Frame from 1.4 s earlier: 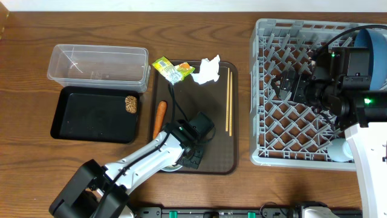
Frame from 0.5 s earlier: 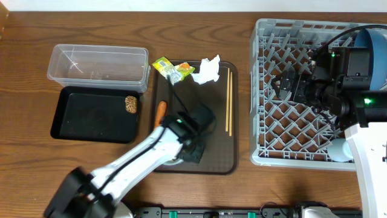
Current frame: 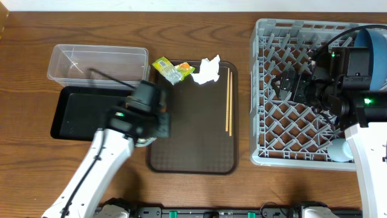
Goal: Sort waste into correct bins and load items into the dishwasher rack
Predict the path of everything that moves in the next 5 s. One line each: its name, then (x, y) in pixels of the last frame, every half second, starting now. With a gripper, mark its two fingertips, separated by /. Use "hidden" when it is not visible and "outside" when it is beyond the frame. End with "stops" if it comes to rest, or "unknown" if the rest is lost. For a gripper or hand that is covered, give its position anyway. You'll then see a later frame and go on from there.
light blue bowl: (141, 128) (129, 118) (116, 108) (106, 101) (107, 103) (108, 106) (109, 108) (108, 107) (108, 109) (114, 108) (142, 108)
white rice: (141, 130) (126, 128) (111, 125) (98, 123) stops
robot's left gripper: (159, 123)/(160, 123) (128, 101)/(128, 101) (114, 97)/(114, 97) (106, 100)/(106, 100) (107, 100)/(107, 100) (106, 100)/(106, 100) (106, 103)/(106, 103) (105, 102)/(105, 102) (106, 102)/(106, 102) (109, 102)/(109, 102) (143, 102)/(143, 102)

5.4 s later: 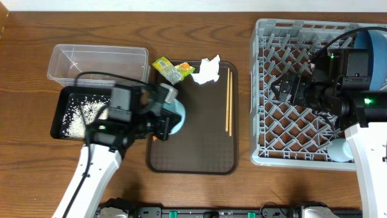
light blue bowl: (171, 116) (204, 72) (244, 67) (267, 85) (277, 93) (283, 98) (290, 101) (287, 104) (283, 102) stops
robot's left gripper: (180, 117)/(180, 117) (213, 74)/(213, 75) (250, 70)/(250, 70) (270, 81)/(270, 81) (282, 89)/(283, 89) (288, 95)/(289, 95) (292, 94)/(292, 94) (290, 96)/(290, 95) (275, 92)/(283, 84) (253, 78)/(261, 69) (203, 49)/(209, 39)
robot's right gripper: (273, 86)/(303, 94) (309, 84)/(338, 100) (316, 88)/(345, 106) (315, 91)/(344, 109) (314, 94)/(343, 113) (313, 97)/(342, 115) (313, 97)/(341, 116) (313, 97)/(341, 116) (313, 97)/(341, 116) (313, 97)/(341, 116) (292, 94)/(319, 104)

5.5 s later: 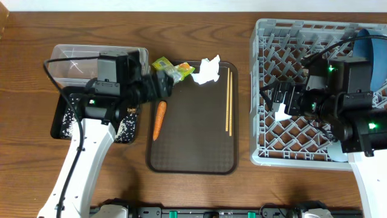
orange carrot: (160, 120) (160, 120) (160, 120) (162, 121) (165, 121) (167, 122) (167, 122) (164, 124) (151, 123) (136, 122) (120, 121)
robot's left gripper: (146, 86)/(172, 81) (152, 114)/(178, 114) (156, 119)/(171, 120) (157, 126)/(165, 126) (155, 103)/(165, 104) (158, 110)/(171, 111) (164, 115)/(175, 116) (165, 120)/(169, 120) (130, 108)/(135, 107) (107, 113)/(110, 110) (100, 103)/(120, 84)

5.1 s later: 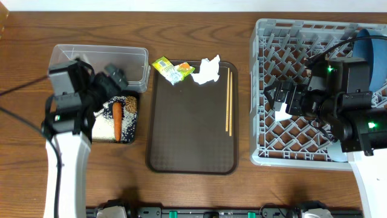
yellow-green snack wrapper: (172, 70) (172, 70) (172, 70) (179, 71) (182, 78) (182, 83) (182, 84) (182, 84) (167, 93) (139, 110) (125, 120)
robot's left gripper: (102, 84)/(124, 68) (154, 77)/(176, 78) (164, 67)/(185, 71) (171, 77)/(181, 80) (175, 82)/(176, 82) (136, 99)/(137, 99) (168, 78)/(190, 83) (172, 88)/(187, 92) (173, 105)/(173, 105) (126, 114)/(131, 113) (125, 100)/(142, 96)
robot's right gripper: (267, 91)/(298, 96) (267, 95)/(298, 100) (267, 97)/(298, 103) stops

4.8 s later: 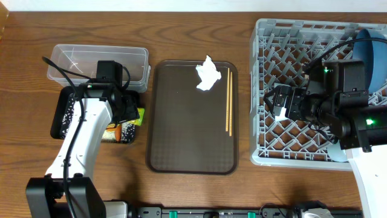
yellow-green snack wrapper: (125, 119) (125, 120) (125, 121) (125, 121) (124, 124) (120, 97) (116, 70) (113, 75) stops
crumpled white napkin: (208, 74) (208, 74) (208, 74) (208, 74) (208, 74) (208, 74) (208, 74) (208, 74) (208, 74) (208, 74) (181, 62)
robot's left gripper: (111, 118)/(133, 113) (156, 94)/(158, 94) (125, 111)/(148, 108) (111, 114)/(131, 101) (124, 116)/(125, 115) (114, 90)/(115, 90) (118, 56)/(122, 54) (121, 50)/(138, 45) (198, 65)/(211, 74) (207, 81)/(210, 84) (192, 68)/(193, 68)
robot's right gripper: (266, 98)/(298, 104) (267, 99)/(299, 105) (268, 99)/(299, 105) (268, 99)/(299, 105) (268, 100)/(299, 106) (268, 100)/(299, 106) (268, 100)/(299, 107) (268, 99)/(299, 105) (268, 102)/(300, 109) (268, 104)/(300, 110) (267, 106)/(299, 113)

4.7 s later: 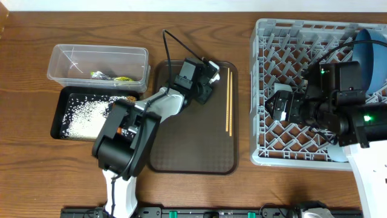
crumpled white napkin: (207, 74) (163, 54) hidden (130, 76) stops
wooden chopstick: (227, 99) (227, 99) (227, 99) (227, 99) (227, 99) (224, 101) (221, 103) (252, 94) (306, 78) hidden hidden
robot's left gripper: (207, 84)/(208, 84) (162, 62)/(163, 62) (122, 66)/(139, 68) (112, 86)/(135, 86) (113, 117)/(145, 112) stops
robot's right gripper: (268, 104)/(299, 111) (267, 106)/(299, 113) (267, 106)/(299, 113) (248, 94)/(273, 95) (215, 96)/(232, 97) (214, 103)/(229, 104) (221, 104)/(221, 104) (223, 99)/(223, 99) (304, 79)/(304, 79) (318, 88)/(318, 88) (301, 75)/(318, 76)

